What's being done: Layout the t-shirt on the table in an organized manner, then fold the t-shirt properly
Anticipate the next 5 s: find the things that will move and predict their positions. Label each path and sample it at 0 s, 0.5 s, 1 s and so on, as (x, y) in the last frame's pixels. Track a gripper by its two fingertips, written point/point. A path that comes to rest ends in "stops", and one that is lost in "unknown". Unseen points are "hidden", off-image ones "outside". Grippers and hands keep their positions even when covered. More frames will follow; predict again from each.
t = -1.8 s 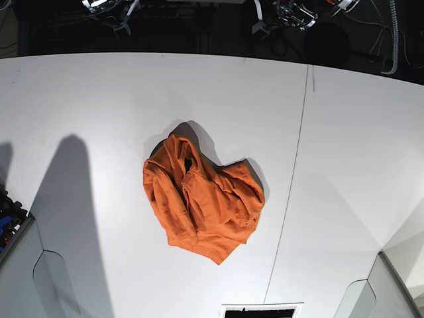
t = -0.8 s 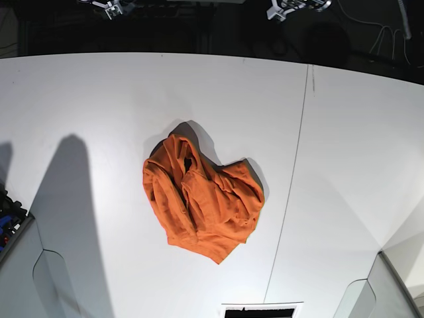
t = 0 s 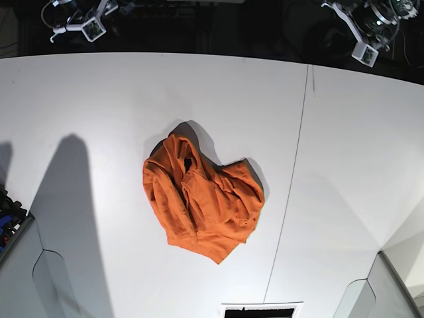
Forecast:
orange t-shirt: (203, 200) (203, 200) (203, 200) (203, 200) (203, 200) (203, 200) (203, 200) (203, 200) (203, 200) (208, 203) (213, 199)
robot's left gripper: (332, 56)/(316, 46) (346, 111)/(330, 98) (339, 90)/(324, 76) (329, 68)/(314, 53) (328, 70)/(313, 55) (330, 95)/(315, 78) (335, 139)/(316, 120) (286, 180)/(269, 163) (252, 184)/(235, 169) (264, 183)/(263, 182) (322, 201)/(322, 200)
robot's right gripper: (118, 31)/(100, 42) (109, 63)/(91, 72) (107, 47)/(88, 58) (113, 15)/(93, 27) (114, 97)/(90, 109) (145, 154)/(121, 162) (180, 192)/(151, 200) (184, 184)/(156, 192) (184, 184)/(156, 192) (165, 192)/(162, 193) (129, 223)/(110, 225)

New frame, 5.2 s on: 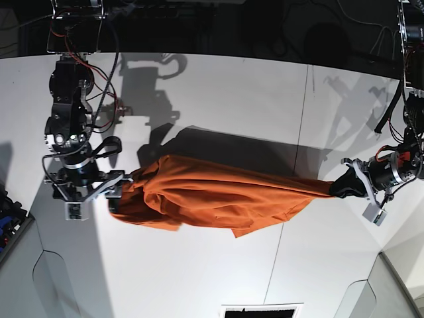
orange t-shirt: (213, 195) (215, 189) (216, 184) (216, 184) (219, 184) (221, 182) (216, 177) (212, 172) (211, 171) stops
robot's left gripper: (330, 195)/(329, 195) (334, 177)/(321, 169) (359, 193)/(346, 189) (326, 205)/(312, 196) (315, 192)/(300, 184) (342, 194)/(341, 194) (347, 183)/(342, 182) (363, 192)/(351, 189) (329, 188)/(315, 180) (324, 180)/(310, 169) (319, 171)/(318, 170)
robot's right gripper: (108, 218)/(79, 215) (116, 179)/(91, 175) (129, 174)/(104, 170) (110, 219)/(84, 213) (143, 218)/(120, 215) (114, 225)/(113, 225) (67, 175)/(65, 175) (68, 191)/(49, 185) (117, 213)/(99, 206) (140, 209)/(121, 204) (130, 209)/(127, 208)

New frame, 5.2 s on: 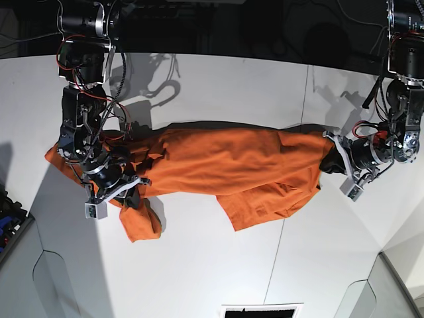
orange t-shirt: (208, 171) (206, 167) (209, 164) (216, 166) (215, 166) (215, 166) (215, 166) (215, 166) (215, 166) (213, 159) (211, 150)
robot's left gripper: (318, 171)/(317, 170) (358, 194)/(356, 193) (393, 246)/(392, 245) (348, 235)/(334, 229) (341, 183)/(328, 173) (325, 140)/(313, 130) (323, 138)/(310, 130) (327, 117)/(315, 109) (305, 111)/(295, 106) (334, 114)/(333, 113) (349, 119)/(347, 118)
robot's right gripper: (133, 210)/(131, 210) (114, 194)/(112, 194) (51, 220)/(50, 220) (96, 230)/(74, 222) (71, 185)/(50, 176) (53, 164)/(33, 154) (57, 164)/(36, 155) (52, 156)/(32, 144) (74, 159)/(54, 150) (59, 148)/(59, 148) (54, 120)/(54, 120)

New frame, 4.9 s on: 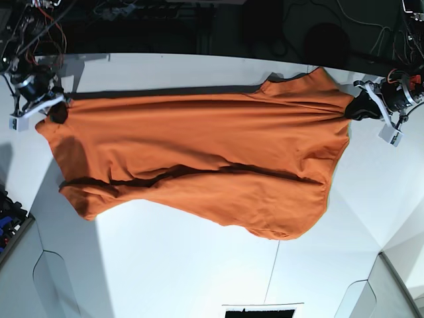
orange t-shirt: (211, 151) (212, 147) (212, 147) (212, 147) (211, 148) (207, 152) (212, 146) (212, 146) (211, 146) (210, 145) (209, 142)
robot's left gripper: (348, 118)/(346, 117) (356, 125)/(345, 119) (318, 138)/(307, 127) (245, 116)/(234, 103) (236, 95)/(226, 83) (245, 71)/(235, 59) (267, 99)/(256, 85) (321, 173)/(309, 165) (319, 189)/(308, 185) (333, 187)/(322, 183) (326, 196)/(315, 193)
robot's right gripper: (56, 125)/(55, 125) (49, 135)/(35, 130) (43, 183)/(29, 176) (59, 190)/(49, 181) (56, 217)/(56, 217) (70, 274)/(53, 266) (95, 211)/(80, 204) (91, 188)/(79, 185) (94, 163)/(94, 163) (80, 140)/(80, 140) (70, 165)/(69, 165)

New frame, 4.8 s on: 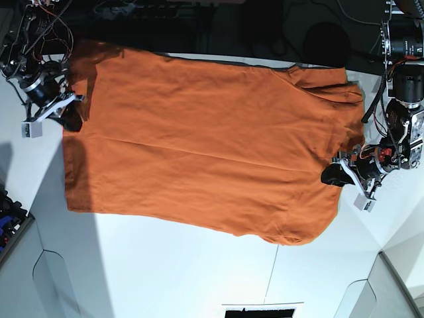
orange t-shirt: (209, 142) (209, 142) (209, 142) (205, 150) (203, 151) (203, 152) (207, 154) (210, 154) (211, 150) (211, 151) (208, 152)
robot's left gripper: (331, 186)/(320, 183) (326, 183)/(315, 177) (320, 126)/(310, 118) (312, 169)/(302, 164) (267, 195)/(257, 185) (315, 206)/(306, 196) (330, 179)/(321, 170) (314, 204)/(303, 195) (307, 246)/(295, 238) (276, 170)/(268, 157) (247, 118)/(240, 104)
robot's right gripper: (74, 136)/(74, 136) (82, 202)/(82, 202) (106, 212)/(106, 212) (97, 170)/(97, 170) (119, 149)/(119, 149) (124, 210)/(124, 210) (128, 201)/(128, 201) (130, 160)/(130, 160) (134, 183)/(134, 183) (168, 240)/(168, 240) (196, 216)/(196, 216)

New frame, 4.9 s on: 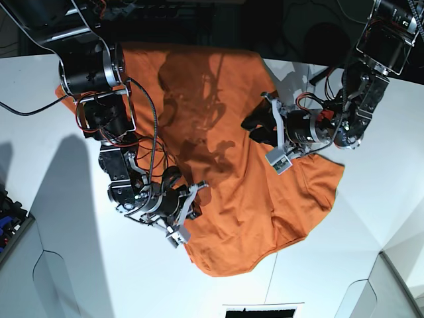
orange t-shirt: (209, 151) (202, 155) (225, 154) (227, 154) (228, 154) (239, 162) (238, 167) (231, 170) (232, 172) stops
robot's left gripper: (249, 121)/(241, 107) (269, 133)/(261, 120) (277, 195)/(268, 184) (256, 230)/(247, 220) (276, 129)/(269, 117) (296, 148)/(288, 136) (288, 199)/(282, 186) (301, 213)/(294, 200) (320, 137)/(312, 125) (339, 173)/(334, 159) (331, 182)/(324, 168)
robot's right gripper: (198, 224)/(198, 224) (157, 215)/(156, 215) (158, 173)/(158, 173) (158, 196)/(158, 196) (146, 230)/(146, 230) (119, 212)/(118, 212) (116, 174)/(116, 174) (99, 179)/(99, 179) (100, 178)/(100, 178) (90, 187)/(90, 187) (71, 176)/(57, 174)

